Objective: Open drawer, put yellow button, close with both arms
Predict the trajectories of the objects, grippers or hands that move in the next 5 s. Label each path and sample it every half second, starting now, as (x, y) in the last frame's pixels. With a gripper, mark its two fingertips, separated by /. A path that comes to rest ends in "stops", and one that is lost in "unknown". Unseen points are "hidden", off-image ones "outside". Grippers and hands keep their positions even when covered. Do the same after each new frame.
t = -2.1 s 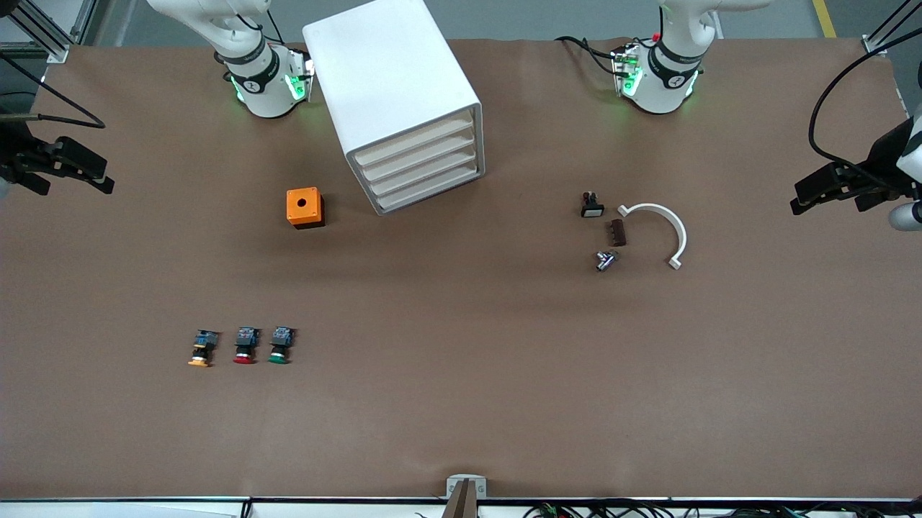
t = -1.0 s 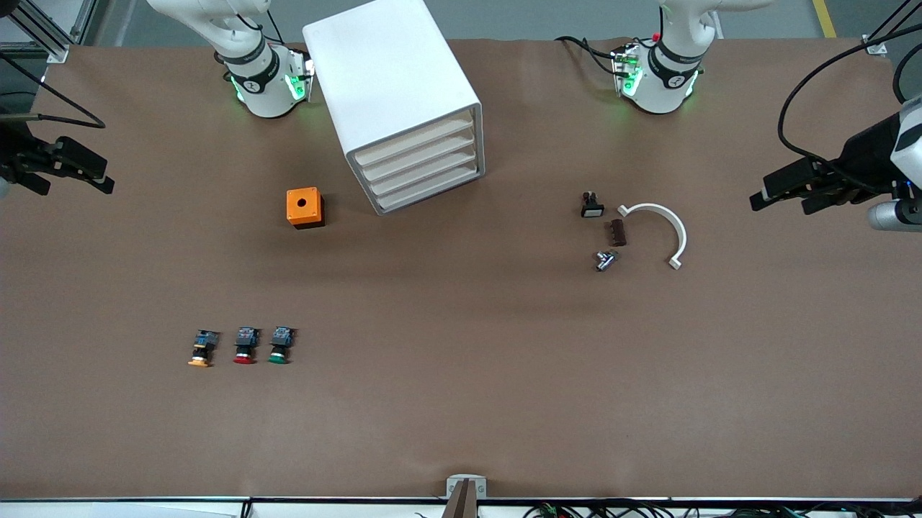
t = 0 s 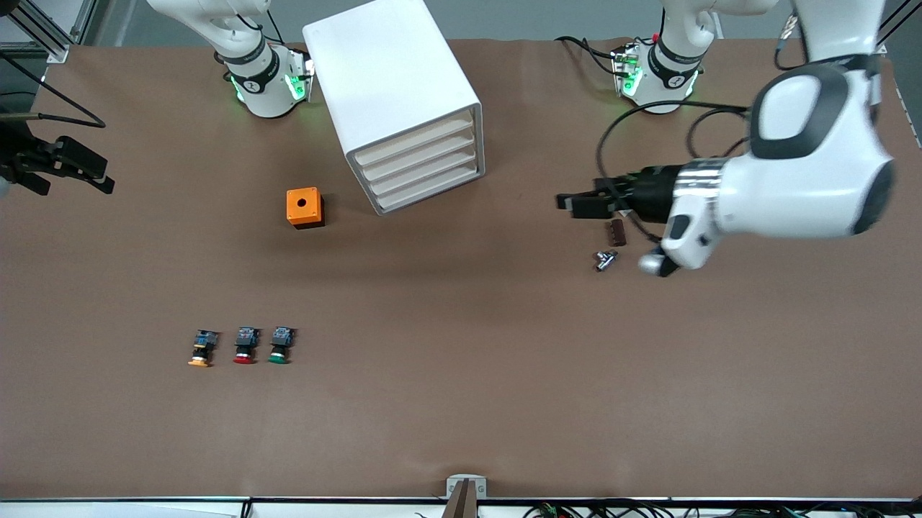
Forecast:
yellow push button: (203, 348) (203, 348) (203, 348) (203, 348) (203, 348) (203, 348) (200, 344) (193, 321) (213, 277) (268, 235) (319, 212)
white cabinet drawer: (395, 89) (395, 89) (395, 89) (395, 89) (395, 89) (395, 89) (395, 89) (395, 89) (398, 98) (408, 121) (420, 149)
robot's left gripper: (555, 201)/(589, 185) (496, 224)/(526, 188) (486, 212)/(501, 173) (477, 181)/(483, 152) (463, 166)/(464, 142) (453, 147)/(453, 135) (444, 132)/(443, 120) (437, 115)/(436, 111) (439, 117)/(438, 115) (450, 137)/(449, 135) (463, 167)/(462, 164)
robot's right gripper: (50, 189)/(109, 188) (81, 219)/(136, 218) (107, 283)/(154, 286) (144, 324)/(185, 327) (173, 332)/(209, 336) (193, 336)/(222, 340) (204, 338)/(216, 340) (182, 310)/(195, 314) (219, 256)/(232, 265) (281, 215)/(293, 226) (332, 194)/(342, 206)

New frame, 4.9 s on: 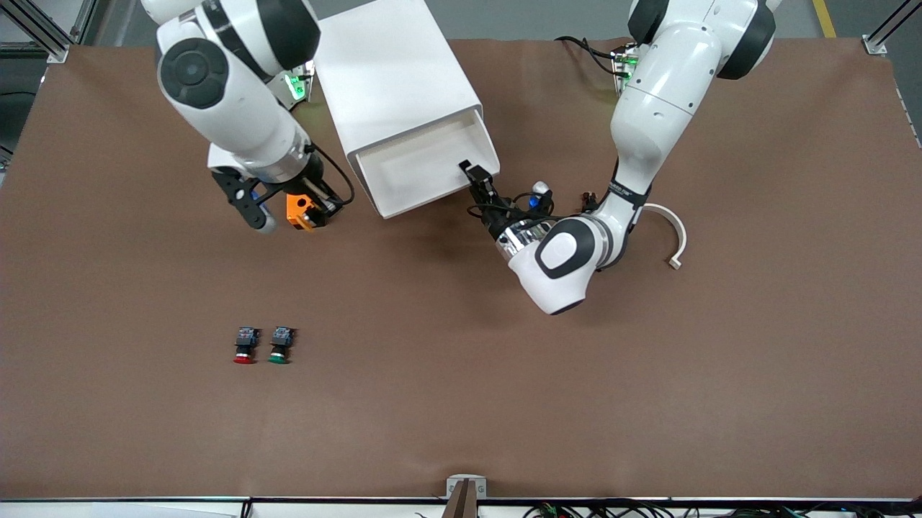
yellow push button: (314, 214) (362, 196) (395, 187) (428, 178) (454, 174) (460, 179) (460, 178) (460, 178) hidden hidden hidden
white cabinet drawer: (419, 147) (429, 168) (429, 168) (429, 168) (429, 168) (429, 168) (429, 168) (429, 168) (429, 168) (427, 165) (419, 148)
robot's left gripper: (461, 163)/(461, 161) (474, 188)/(473, 185) (475, 203)/(473, 187) (479, 229)/(486, 200) (489, 255)/(509, 214) (509, 268)/(537, 231) (497, 280)/(532, 252) (482, 277)/(520, 252) (453, 249)/(491, 227) (432, 227)/(471, 209) (424, 214)/(462, 196)
robot's right gripper: (326, 197)/(337, 209) (383, 179)/(393, 191) (435, 168)/(443, 180) (451, 155)/(459, 166) (463, 165)/(469, 177) (463, 156)/(481, 185) (358, 185)/(398, 213) (173, 226)/(225, 235) (75, 237)/(129, 237) (42, 235)/(99, 235) (37, 239)/(97, 237)

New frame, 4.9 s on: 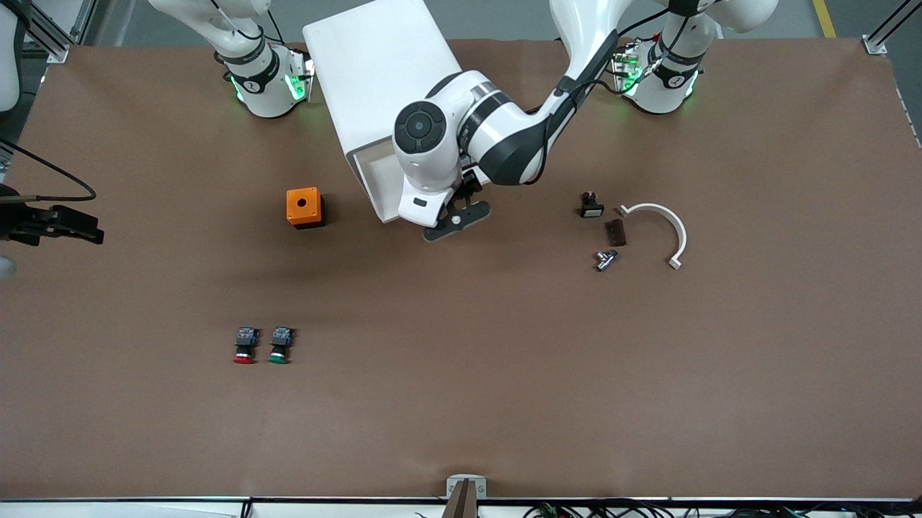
white cabinet drawer: (421, 151) (406, 117) (396, 94) stops
robot's left gripper: (426, 216)/(464, 199) (410, 194)/(447, 176) (397, 174)/(433, 154) (394, 168)/(427, 147) (392, 170)/(425, 148) (391, 176)/(423, 153) (419, 211)/(453, 183) (533, 192)/(576, 168) (697, 172)/(748, 162) (785, 180)/(834, 178) (780, 192)/(830, 190)
robot's right gripper: (40, 239)/(99, 238) (42, 218)/(102, 215) (53, 206)/(114, 203) (38, 199)/(101, 197) (37, 190)/(99, 188) (45, 188)/(106, 186) (53, 186)/(112, 183) stops

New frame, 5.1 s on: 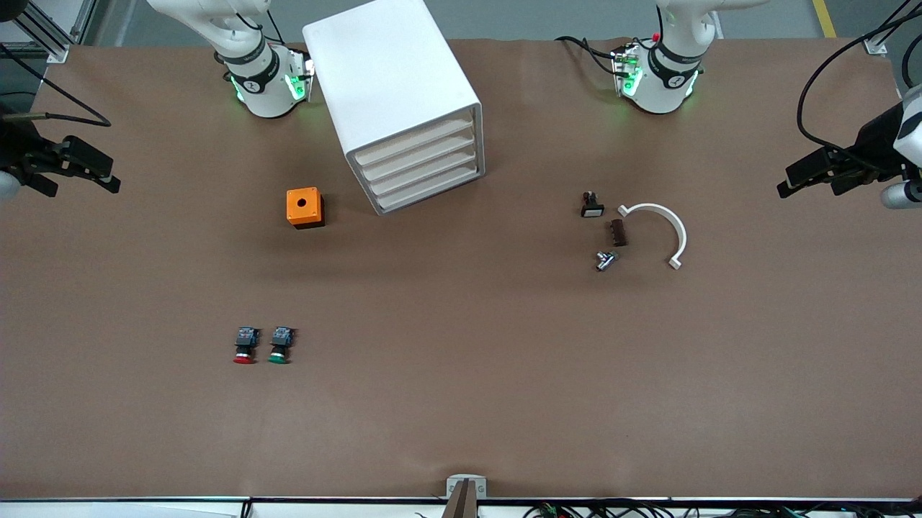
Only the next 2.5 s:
robot's left gripper: (781, 193)/(831, 191) (788, 197)/(844, 192) (796, 200)/(855, 195) (799, 212)/(857, 207) (798, 223)/(856, 219) (788, 205)/(845, 200)

